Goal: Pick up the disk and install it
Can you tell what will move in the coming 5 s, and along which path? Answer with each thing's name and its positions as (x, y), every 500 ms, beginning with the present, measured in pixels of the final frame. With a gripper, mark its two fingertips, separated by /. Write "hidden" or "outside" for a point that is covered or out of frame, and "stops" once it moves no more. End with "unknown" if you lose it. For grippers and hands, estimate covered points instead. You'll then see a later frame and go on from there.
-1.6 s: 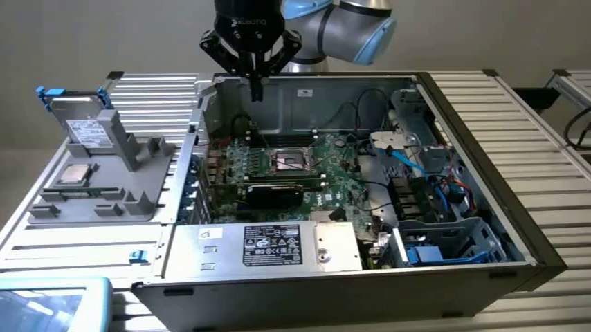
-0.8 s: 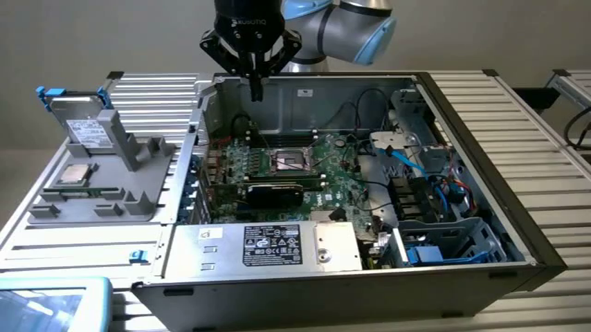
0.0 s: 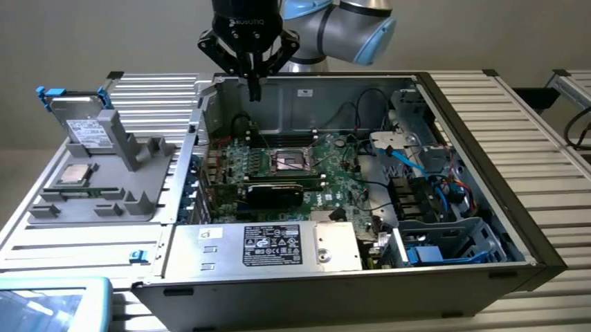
gripper: (257, 99)/(256, 99) (243, 99)/(243, 99) (228, 100)/(227, 100) (212, 101)/(212, 101) (197, 102)/(196, 102) (181, 102)/(181, 102) (166, 103)/(166, 103) (151, 103)/(151, 103) (146, 101)/(145, 101) (138, 99)/(138, 99) (123, 99)/(123, 99)

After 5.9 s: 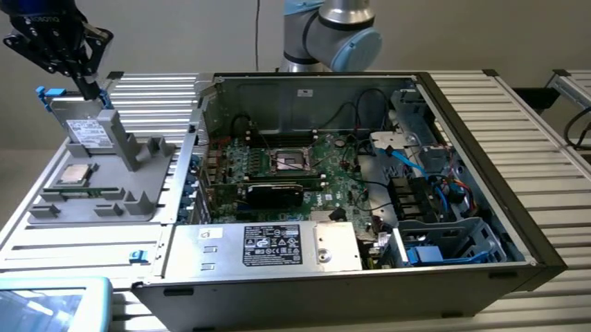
gripper: (96, 100)/(96, 100) (90, 97)/(90, 97) (83, 94)/(83, 94) (71, 93)/(71, 93) (68, 88)/(68, 88) (69, 82)/(68, 82) (67, 77)/(67, 77) (58, 75)/(58, 75) (54, 71)/(54, 71) (47, 70)/(47, 70) (47, 70)/(47, 70)

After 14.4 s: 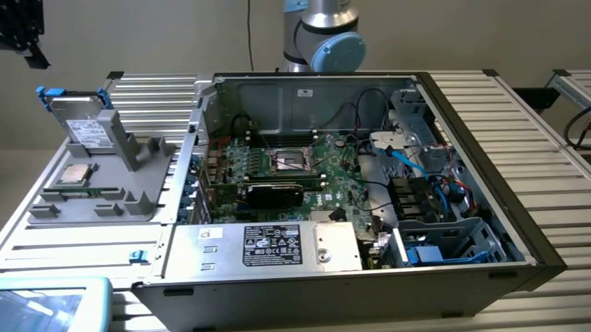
gripper: (45, 72)/(44, 72) (45, 72)/(44, 72) (45, 72)/(44, 72) (46, 71)/(43, 74) (50, 67)/(39, 78) (52, 68)/(40, 80) (55, 71)/(42, 84) (58, 73)/(43, 90) (61, 78)/(46, 94) (62, 82)/(48, 98) (64, 84)/(49, 100)

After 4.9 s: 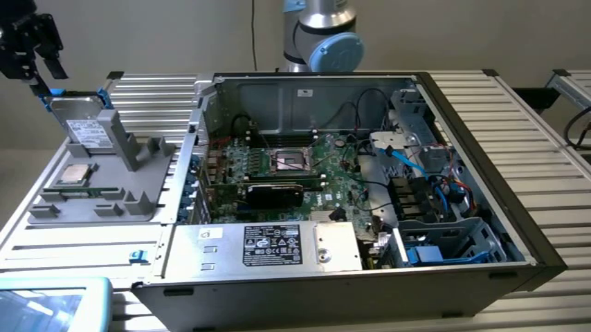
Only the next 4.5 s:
gripper: (63, 84)/(48, 99) (64, 84)/(49, 100) (65, 87)/(50, 103) (68, 91)/(53, 107) (70, 93)/(56, 110) (70, 98)/(57, 116) (73, 102)/(60, 120) (76, 105)/(64, 122) stops

